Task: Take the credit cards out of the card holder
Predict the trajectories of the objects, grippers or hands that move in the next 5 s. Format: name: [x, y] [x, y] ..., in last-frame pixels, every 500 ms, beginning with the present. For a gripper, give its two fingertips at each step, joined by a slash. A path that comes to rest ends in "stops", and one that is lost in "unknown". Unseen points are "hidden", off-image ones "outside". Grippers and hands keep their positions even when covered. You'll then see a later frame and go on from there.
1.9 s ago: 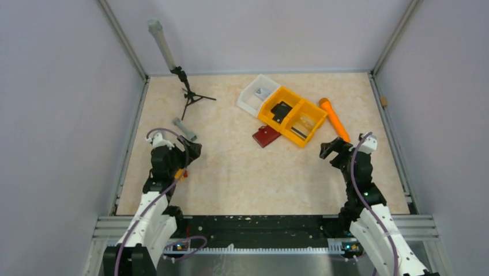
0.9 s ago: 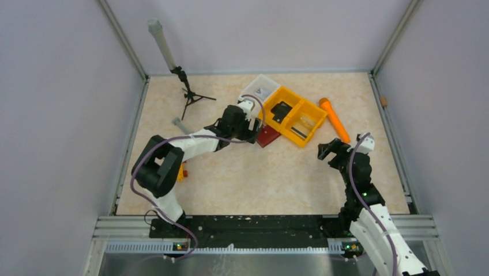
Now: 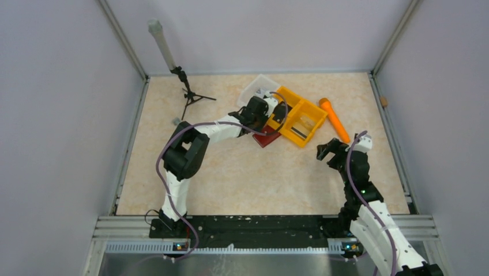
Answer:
red card holder: [266, 136] [264, 139] [266, 147] [266, 153] [259, 158] [254, 161] [251, 162] [250, 161] [248, 160] stops
robot's left gripper: [259, 125]/[260, 126] [256, 129]/[256, 129] [263, 142]/[263, 142] [259, 150]/[259, 150] [234, 167]/[234, 167] [225, 169]/[225, 169] [224, 168]/[224, 168] [227, 170]/[227, 170] stops
robot's right gripper: [320, 146]/[337, 153] [319, 145]/[337, 152] [318, 145]/[336, 152] [313, 146]/[330, 150] [291, 154]/[306, 153] [279, 156]/[290, 156] [271, 161]/[277, 162] [263, 160]/[266, 160] [260, 158]/[261, 158] [255, 158]/[257, 158] [253, 159]/[256, 159]

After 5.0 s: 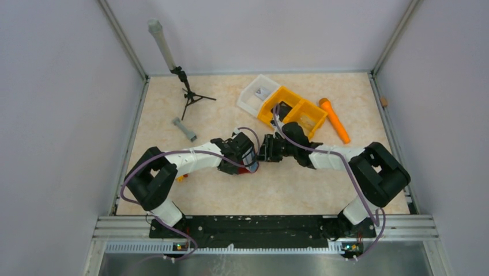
robot's left gripper: [228, 172]/[228, 172] [229, 171]/[229, 171] [229, 171]/[229, 171] [228, 171]/[228, 171] [220, 164]/[228, 166] [229, 154]/[250, 160] [236, 159]/[242, 160] [237, 164]/[237, 164] stops
robot's right gripper: [253, 159]/[256, 159] [252, 157]/[259, 158] [255, 155]/[256, 155] [259, 156]/[267, 157] [269, 157]/[276, 157] [270, 160]/[275, 161] [268, 160]/[271, 161] [264, 160]/[265, 160] [259, 159]/[261, 159] [258, 158]/[259, 159] [252, 157]/[253, 157]

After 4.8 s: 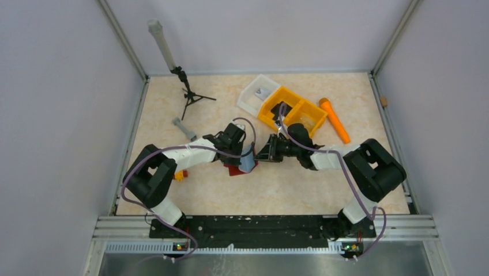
robot's right gripper: [254, 158]/[255, 158] [250, 157]/[252, 157] [251, 159]/[254, 159] [249, 158]/[252, 159] [249, 158]/[250, 158] [248, 161]/[258, 162] stops

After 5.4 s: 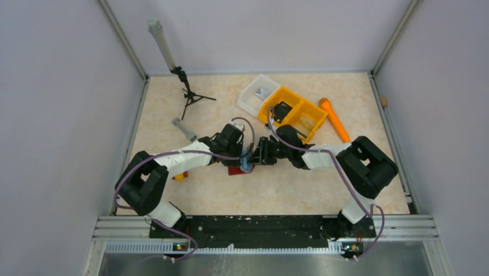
yellow and red toy block: [180, 175] [180, 175] hidden [178, 162] stops
robot's left gripper: [239, 165]/[239, 165] [227, 164]/[240, 166] [225, 166]/[244, 167] [226, 166]/[246, 169] [229, 167]/[238, 168] [229, 167]/[234, 167] [217, 162]/[237, 167] [225, 156]/[244, 167] [230, 158]/[247, 170] stops

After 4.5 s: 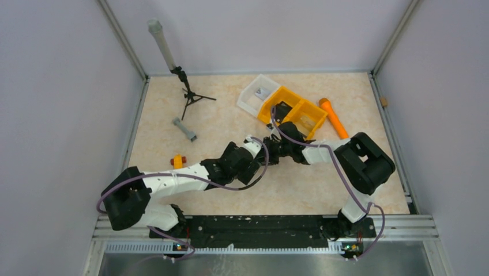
yellow and red toy block: [178, 162] [178, 162] [178, 162] [178, 162] [178, 162] [179, 168] [179, 172] stops
robot's left gripper: [231, 160]/[248, 172] [230, 160]/[245, 170] [227, 161]/[238, 166] [233, 162]/[245, 161] [239, 165]/[254, 163] [242, 168]/[256, 165] [248, 168]/[253, 167] stops
robot's right gripper: [251, 163]/[251, 163] [252, 163]/[252, 163] [252, 163]/[252, 163] [253, 164]/[253, 164] [257, 165]/[257, 165] [260, 169]/[260, 169] [260, 169]/[260, 169] [260, 165]/[261, 165] [260, 167]/[262, 167] [260, 166]/[260, 167] [257, 166]/[258, 166]

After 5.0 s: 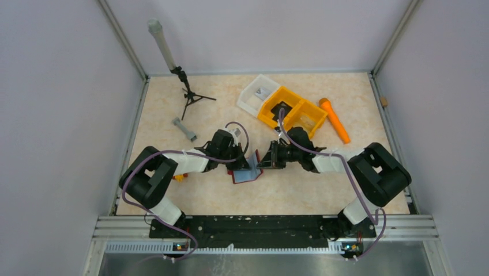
red card holder: [246, 168] [245, 168] [244, 168] [245, 168] [246, 168] [246, 168] [245, 168] [248, 162] [252, 155] stops
yellow and red toy block: [180, 175] [180, 175] [180, 175] [180, 175] [180, 175] [180, 173] [178, 164] hidden hidden hidden hidden
robot's left gripper: [250, 169]/[250, 169] [250, 169]/[250, 169] [250, 169]/[250, 169] [249, 169]/[249, 169] [248, 169]/[248, 169] [245, 170]/[245, 170] [239, 172]/[239, 172] [218, 171]/[234, 168] [222, 165]/[232, 160] [233, 159]/[235, 158] [235, 160]/[237, 160]
robot's right gripper: [257, 166]/[257, 166] [256, 166]/[256, 166] [253, 167]/[254, 167] [257, 164]/[259, 164] [252, 165]/[256, 164] [251, 166]/[256, 166] [254, 170]/[255, 170] [257, 166]/[257, 166] [263, 156]/[263, 156] stops

